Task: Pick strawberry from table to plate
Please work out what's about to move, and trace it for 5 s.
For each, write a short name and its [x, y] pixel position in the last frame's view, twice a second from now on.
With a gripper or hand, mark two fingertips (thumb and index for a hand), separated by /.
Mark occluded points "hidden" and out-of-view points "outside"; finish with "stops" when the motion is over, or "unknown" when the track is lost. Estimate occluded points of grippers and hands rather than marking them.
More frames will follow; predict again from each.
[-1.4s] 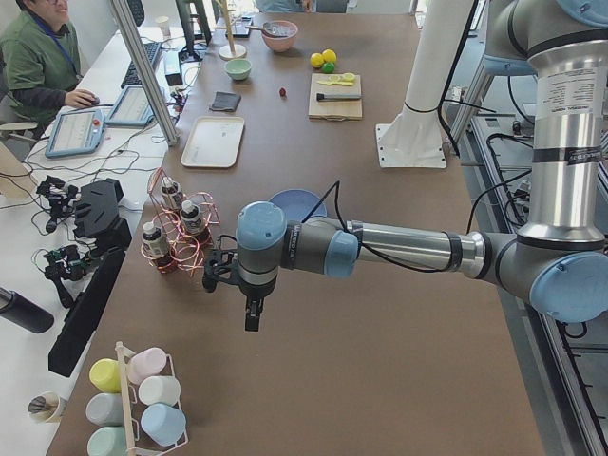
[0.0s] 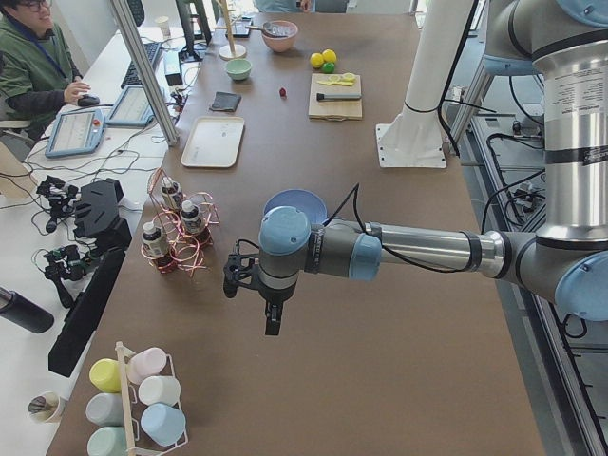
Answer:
human hand on the left: [84, 86]/[90, 88] [72, 58]/[76, 55] [61, 30]/[62, 21] [54, 19]/[56, 9] [55, 26]/[59, 18] [56, 23]/[59, 15] stops
robot's left gripper: [271, 329]/[274, 294] [272, 331]/[275, 295] [271, 330]/[275, 295] [271, 329]/[274, 294] [270, 328]/[274, 293] [269, 323]/[273, 288] [260, 302]/[267, 268] [251, 294]/[261, 261] [253, 272]/[262, 241] [260, 257]/[266, 228] [276, 246]/[279, 220]
robot's right gripper: [299, 9]/[302, 2] [299, 10]/[301, 3] [298, 10]/[300, 3] [298, 10]/[299, 3] [298, 11]/[299, 4] [298, 11]/[299, 4] [297, 11]/[299, 3] [297, 11]/[299, 3] [292, 11]/[294, 4] [289, 17]/[291, 10] [289, 18]/[290, 12]

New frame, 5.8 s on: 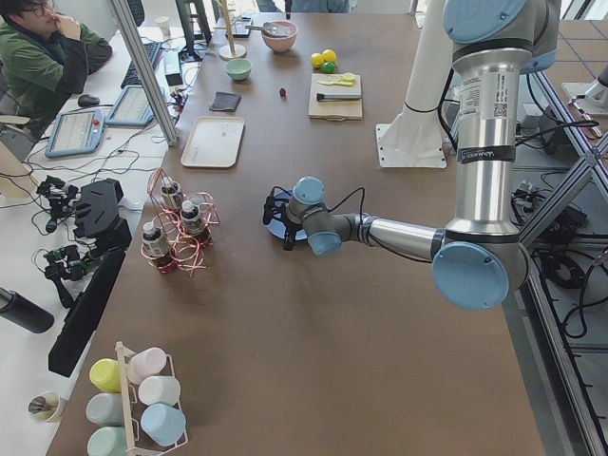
blue plate: [295, 215] [295, 213] [295, 204] [295, 177] [295, 150] [298, 136] [304, 136] [309, 136] stops
human hand on the left: [54, 21]/[54, 12] [56, 24]/[59, 17] [57, 26]/[61, 19] [55, 25]/[59, 17] [54, 24]/[57, 15] [53, 23]/[56, 14] [52, 22]/[54, 14] [51, 22]/[53, 13] [36, 28]/[38, 19] [19, 34]/[21, 26] [3, 40]/[5, 32]
robot's left gripper: [285, 249]/[289, 226] [285, 244]/[287, 232] [287, 234]/[287, 232] [281, 199]/[281, 197] [292, 165]/[292, 164] [310, 149]/[309, 148] [311, 154]/[311, 153] [311, 160]/[309, 148] [309, 162]/[306, 143] [305, 162]/[303, 143] [303, 162]/[301, 143]
robot's right gripper: [289, 22]/[289, 16] [289, 23]/[289, 16] [286, 23]/[286, 16] [275, 35]/[275, 29] [276, 55]/[277, 47] [279, 73]/[280, 64] [282, 80]/[283, 70] [283, 83]/[285, 74] [282, 90]/[283, 80] [280, 95]/[281, 86] [280, 97]/[282, 89]

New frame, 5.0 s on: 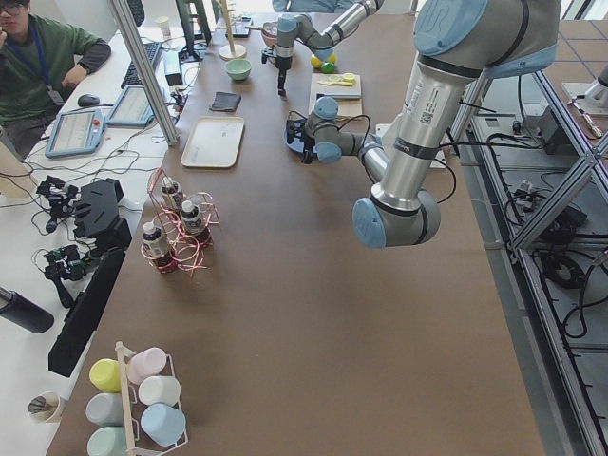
red strawberry: [282, 92] [279, 85] [277, 78] [283, 86] [290, 95] [297, 108] [305, 122] [311, 134] stops
human hand on the left: [3, 40]/[5, 32] outside outside outside [6, 131]/[9, 138] [19, 126]/[23, 132] [38, 118]/[42, 123] [55, 107]/[61, 112] [69, 81]/[76, 86] [57, 94]/[64, 99] [46, 106]/[52, 112]
robot's left gripper: [303, 162]/[301, 143] [302, 162]/[301, 142] [292, 165]/[292, 145] [261, 181]/[265, 161] [239, 199]/[243, 176] [235, 224]/[243, 200] [227, 239]/[237, 216] [224, 241]/[235, 217] [222, 240]/[232, 216] [220, 237]/[231, 213] [215, 235]/[225, 210]
robot's right gripper: [280, 97]/[282, 88] [280, 94]/[280, 91] [275, 80]/[276, 78] [278, 80]/[279, 77] [287, 97]/[287, 93] [303, 118]/[303, 115] [309, 132]/[309, 128] [309, 140]/[309, 136] [308, 141]/[308, 137] [303, 138]/[304, 127] [296, 114]/[299, 103]

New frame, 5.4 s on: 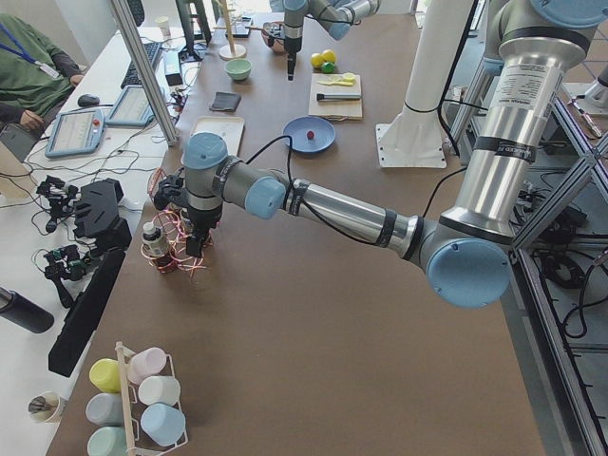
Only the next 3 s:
robot's left gripper: [200, 252]/[213, 226] [204, 305]/[219, 272] [229, 335]/[240, 299] [237, 337]/[246, 301] [238, 324]/[246, 289] stops
robot's right gripper: [291, 86]/[293, 74] [290, 48]/[290, 38] [297, 22]/[299, 15] [300, 13]/[302, 6] [303, 10]/[305, 3] stops

